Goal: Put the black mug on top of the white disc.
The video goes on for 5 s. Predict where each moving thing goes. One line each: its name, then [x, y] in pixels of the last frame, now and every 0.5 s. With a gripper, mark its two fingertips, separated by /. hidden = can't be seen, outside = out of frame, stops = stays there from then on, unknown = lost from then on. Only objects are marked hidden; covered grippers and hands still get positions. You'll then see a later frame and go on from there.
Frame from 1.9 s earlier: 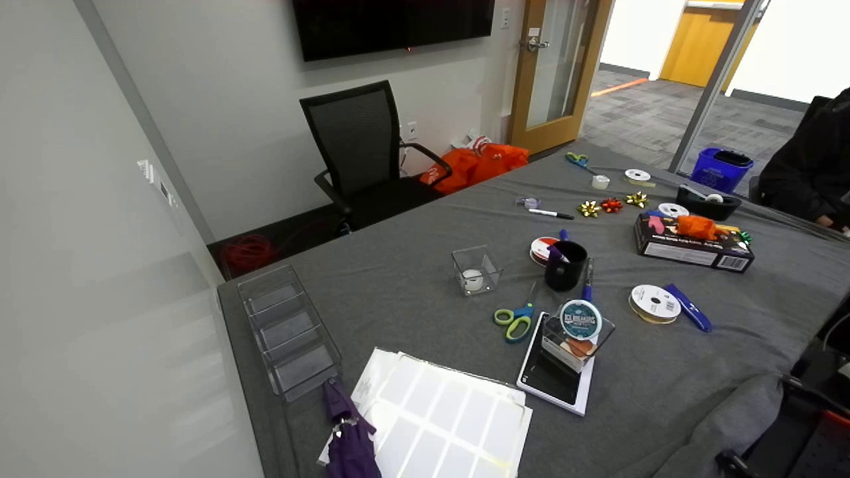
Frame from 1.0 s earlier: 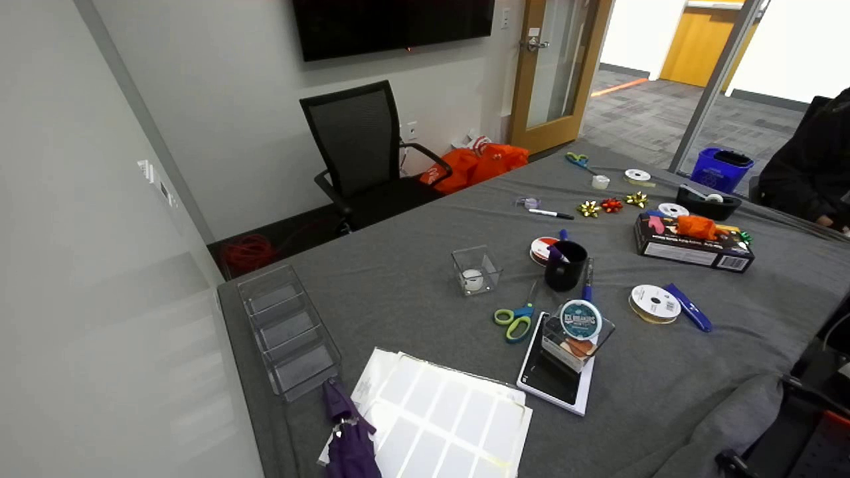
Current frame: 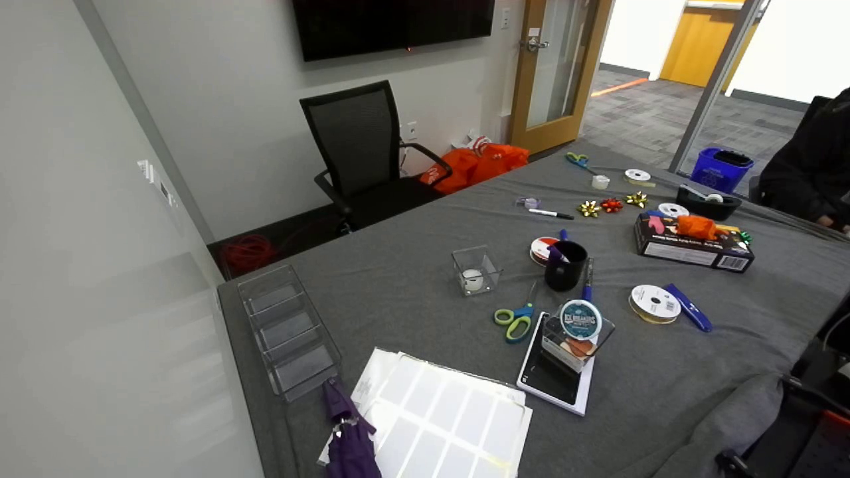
gripper: outside outside outside outside [835, 198]/[843, 209] [786, 200]/[774, 204] [754, 205]/[730, 205] [751, 206]/[727, 206] [702, 210]/[669, 203] [656, 214]/[618, 197] [645, 236]/[608, 218]

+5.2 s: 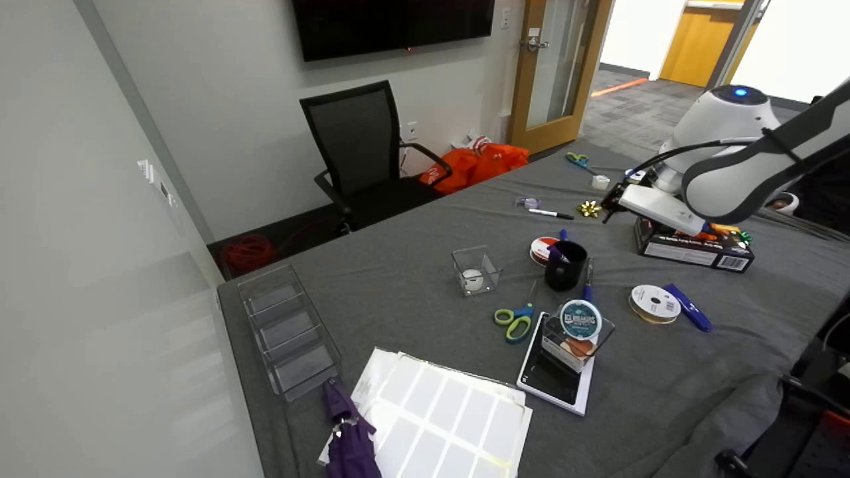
black mug: [564, 266] [564, 266] [564, 266] [564, 266] [564, 266] [564, 266] [564, 266] [564, 266] [560, 268] [578, 266] [609, 266]
gripper: [644, 237]/[607, 220] [627, 247]/[588, 231] [627, 249]/[587, 234] [616, 250]/[577, 235] [613, 250]/[575, 236] [616, 260]/[576, 248] [606, 272]/[570, 260] [586, 274]/[570, 268] [577, 271]/[575, 270] [591, 271]/[588, 270] [645, 254]/[642, 254]

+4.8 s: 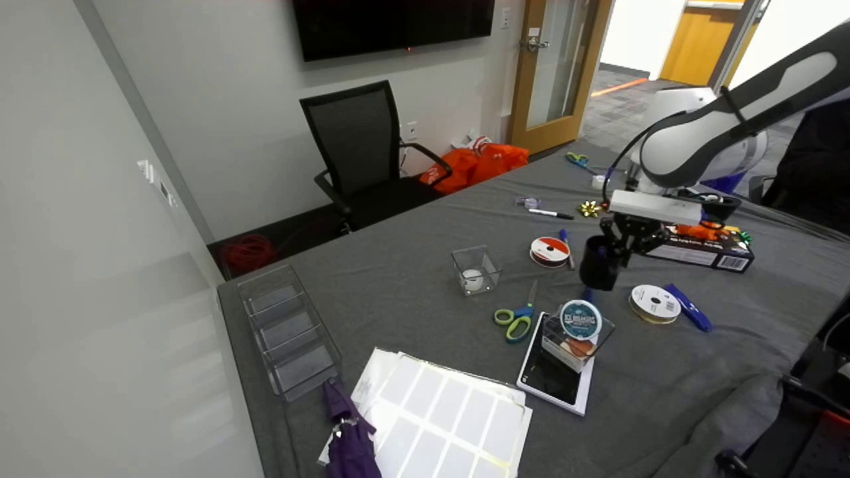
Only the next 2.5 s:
black mug: [600, 263] [623, 271] [645, 279] [665, 287] [658, 284] [653, 278]
white ribbon spool disc: [653, 304] [651, 305] [649, 307] [646, 308] [639, 305] [635, 299]
gripper: [622, 264]/[619, 263] [674, 247]/[671, 247] [697, 268]/[694, 268] [690, 283]/[687, 282] [683, 280]/[680, 280] [681, 271]/[668, 271]

